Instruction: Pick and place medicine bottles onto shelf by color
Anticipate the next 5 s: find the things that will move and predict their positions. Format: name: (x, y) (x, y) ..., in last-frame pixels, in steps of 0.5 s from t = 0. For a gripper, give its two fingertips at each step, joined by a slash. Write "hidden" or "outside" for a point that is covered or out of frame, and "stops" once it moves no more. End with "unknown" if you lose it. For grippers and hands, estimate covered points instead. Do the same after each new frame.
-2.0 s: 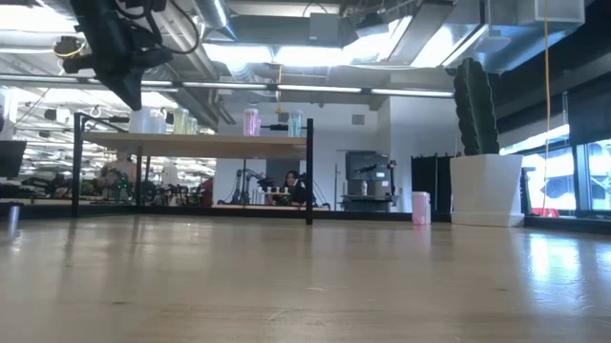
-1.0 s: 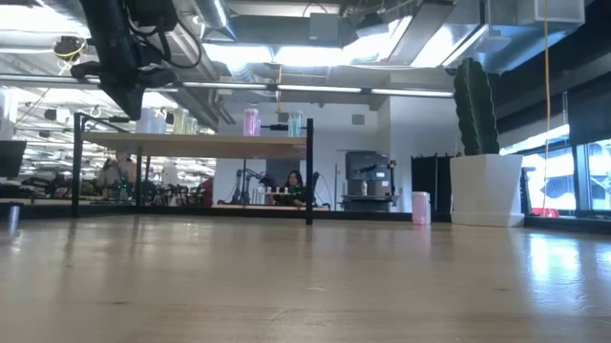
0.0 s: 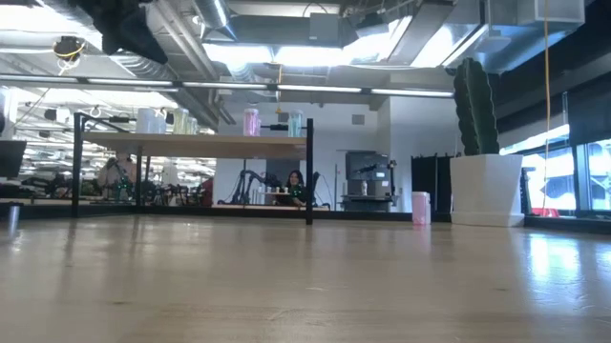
robot's left gripper: (166, 61)/(166, 61) (173, 39)/(173, 39) (177, 6)/(177, 6) outside (207, 4)/(207, 4) (210, 12)/(210, 11) (209, 15)/(209, 15) stops
robot's right gripper: outside outside outside outside outside/(440, 6) (343, 38)/(347, 47) (300, 90)/(300, 90) (297, 113)/(297, 113) (292, 125)/(292, 125) (293, 126)/(293, 126) (294, 118)/(295, 118)

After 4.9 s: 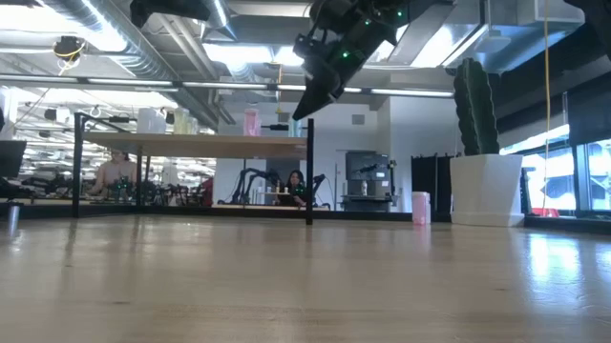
robot's right gripper: (294, 119)/(294, 119) (297, 118)/(297, 118) (299, 120)/(299, 120) (297, 119)/(297, 119) (293, 127)/(293, 127) (292, 125)/(292, 125) (294, 127)/(294, 127) (302, 80)/(302, 80) (370, 28)/(370, 28) (480, 23)/(480, 23) (502, 19)/(501, 24)

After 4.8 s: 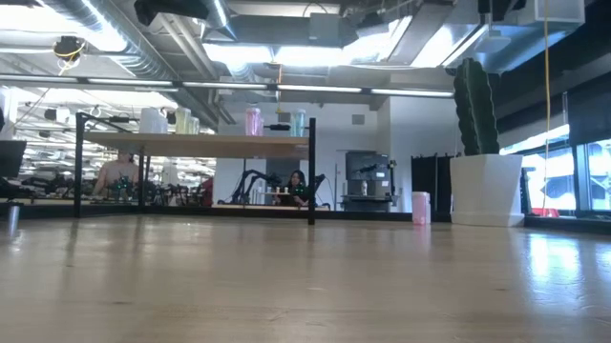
robot's right gripper: (496, 20)/(496, 22) (511, 17)/(509, 31) (541, 26)/(533, 44) (606, 71)/outside outside outside outside outside outside outside outside

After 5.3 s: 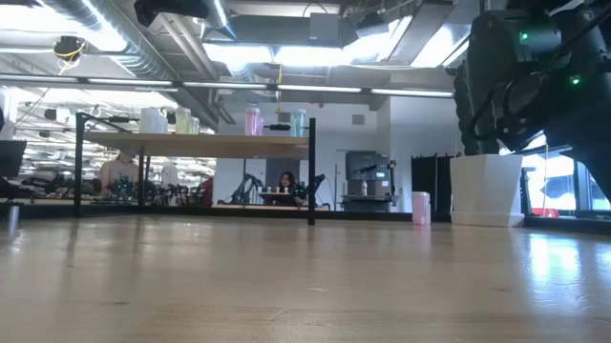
teal pill bottle with white cap: hidden (588, 194) (473, 111) (381, 145) (356, 186) (348, 200) (344, 203) (342, 206) stops
robot's right gripper: outside (575, 187)/(580, 187) (462, 109)/(465, 116) (375, 140)/(376, 145) (356, 192)/(355, 192) (342, 197)/(341, 196) (337, 197)/(336, 196) (331, 197)/(331, 196) (327, 187)/(328, 187) (332, 150)/(330, 158) (330, 148)/(331, 157)

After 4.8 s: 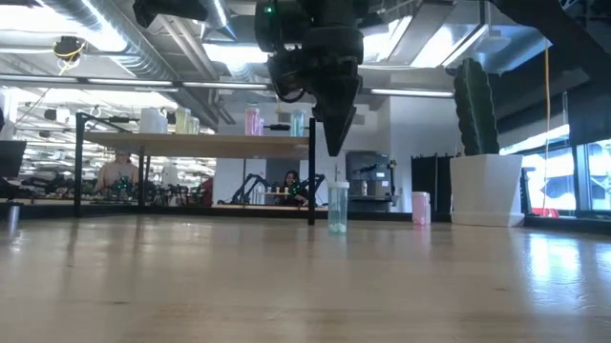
teal pill bottle with white cap: (338, 208) (338, 208) (338, 208) (338, 208) (338, 208) (338, 208) (338, 208) (340, 207) (340, 143) (332, 109) (326, 87)
robot's left gripper: (206, 16)/(206, 16) (199, 2)/(199, 2) (182, 7)/(182, 7) (185, 10)/(185, 10) (186, 11)/(186, 11) (186, 11)/(186, 11) (186, 12)/(186, 12) (186, 12)/(186, 12) (187, 12)/(187, 12) (190, 15)/(190, 15) (192, 17)/(192, 17)
robot's right gripper: (332, 148)/(333, 157) (328, 152)/(330, 159) (324, 154)/(330, 160) (321, 156)/(333, 160) (335, 177)/(346, 180) (330, 183)/(341, 186) (329, 195)/(339, 196) (333, 195)/(339, 196) (335, 134)/(339, 137) (329, 97)/(332, 103) (333, 94)/(335, 99)

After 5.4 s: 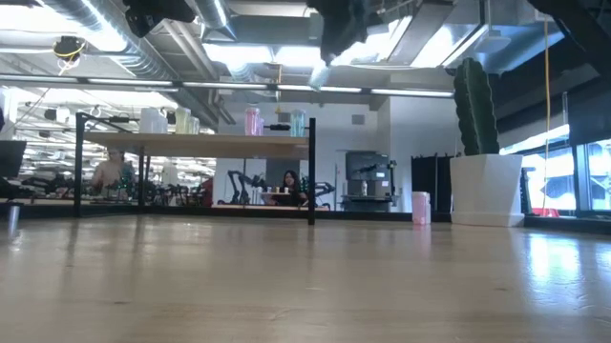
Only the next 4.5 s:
teal pill bottle with white cap: (322, 71) (298, 73) (292, 75) (292, 75) (290, 76) (286, 77) (278, 68) (266, 54) stops
robot's left gripper: (193, 18)/(193, 18) (193, 18)/(193, 18) (195, 22)/(195, 20) (198, 31)/(199, 20) (199, 33)/(202, 24) (203, 40)/(206, 33) (233, 28)/(236, 22) (243, 44)/(246, 38) stops
robot's right gripper: (321, 62)/(325, 67) (299, 62)/(302, 68) (294, 62)/(296, 68) (294, 61)/(296, 67) (288, 61)/(290, 67) (289, 66)/(291, 71) (283, 56)/(282, 60) (272, 41)/(270, 45) stops

